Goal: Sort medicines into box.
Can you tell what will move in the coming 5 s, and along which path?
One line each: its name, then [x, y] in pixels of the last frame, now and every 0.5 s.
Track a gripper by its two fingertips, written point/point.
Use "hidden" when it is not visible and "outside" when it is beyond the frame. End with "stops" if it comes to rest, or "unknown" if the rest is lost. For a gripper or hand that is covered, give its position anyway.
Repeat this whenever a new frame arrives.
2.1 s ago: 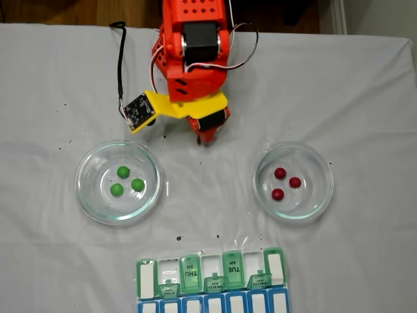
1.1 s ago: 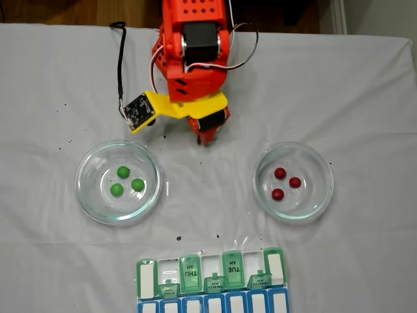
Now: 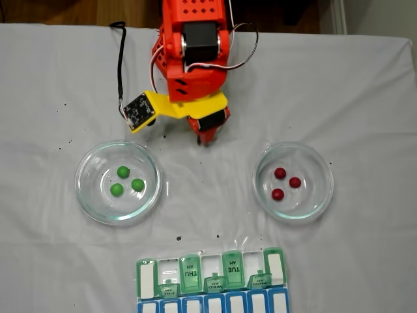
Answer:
gripper: [195, 135]/[195, 135] [195, 135]/[195, 135] [195, 135]/[195, 135] [195, 135]/[195, 135] [203, 143]/[203, 143] [225, 148]/[226, 149] [265, 155]/[267, 156] [304, 169]/[306, 170] [306, 176]/[310, 180] [303, 176]/[312, 184] [294, 186]/[304, 195]

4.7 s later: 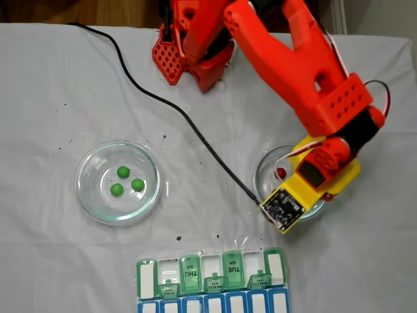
red ball pill: [280, 173] [280, 173] [281, 173] [281, 173] [276, 175] [271, 177] [267, 179] hidden hidden hidden hidden
gripper: [302, 183]/[311, 192] [293, 184]/[302, 193] [290, 175]/[301, 186] [291, 163]/[304, 175] [290, 166]/[303, 178] [291, 166]/[296, 171] [295, 194]/[301, 200] [269, 236]/[272, 245] [248, 262]/[251, 271] [251, 250]/[254, 258] [258, 253]/[261, 261]

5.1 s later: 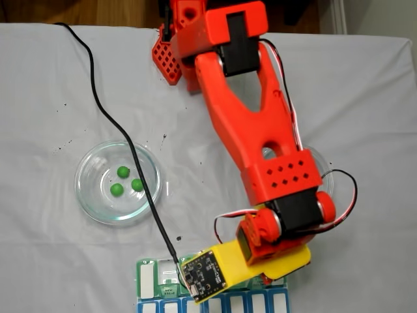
red ball pill: hidden hidden hidden hidden [278, 194] [278, 194] hidden hidden hidden [291, 190] hidden
gripper: [259, 256]/[263, 264] [253, 266]/[263, 285] [254, 252]/[265, 273] [285, 202]/[286, 202] [277, 176]/[277, 176] [278, 181]/[292, 184] [279, 191]/[292, 193] [273, 196]/[287, 199] [275, 199]/[282, 201] [285, 189]/[292, 194] [268, 241]/[275, 249]

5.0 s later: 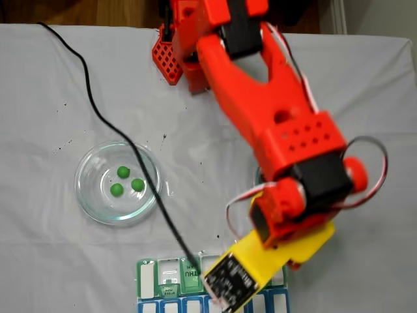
gripper: [268, 241]/[275, 249] [211, 271]/[217, 278] [215, 260]/[221, 268] [213, 262]/[220, 268] [208, 271]/[215, 277] [209, 279]/[220, 289] [216, 264]/[232, 278] [273, 205]/[273, 205] [267, 174]/[287, 189] [266, 175]/[288, 191] [259, 174]/[283, 188]

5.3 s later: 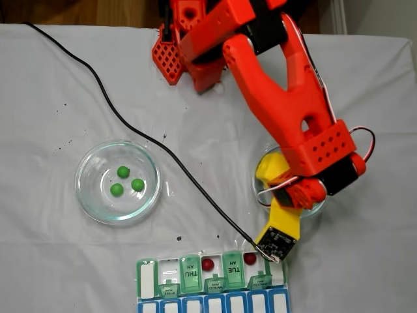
gripper: [258, 175]/[280, 187] [258, 177]/[277, 188] [259, 179]/[269, 185] [257, 172]/[275, 184] [258, 164]/[275, 174] [259, 171]/[273, 179] [258, 172]/[265, 177] [261, 163]/[278, 175] [270, 164]/[289, 179] [274, 162]/[290, 180] [279, 149]/[293, 164]

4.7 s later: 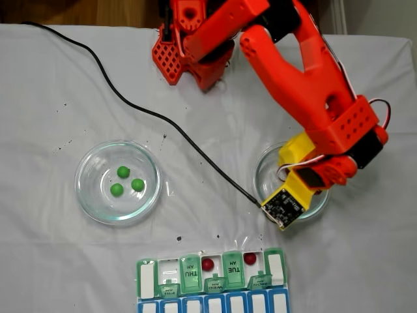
red ball pill: hidden [291, 171] hidden hidden hidden [279, 204] hidden hidden hidden hidden [291, 186]
gripper: [276, 157]/[291, 174] [279, 148]/[292, 161] [283, 140]/[285, 142] [281, 148]/[297, 165] [280, 158]/[297, 176] [279, 186]/[297, 197] [281, 200]/[298, 209] [280, 206]/[296, 215] [281, 210]/[291, 215] [282, 209]/[292, 213] [285, 192]/[291, 196]

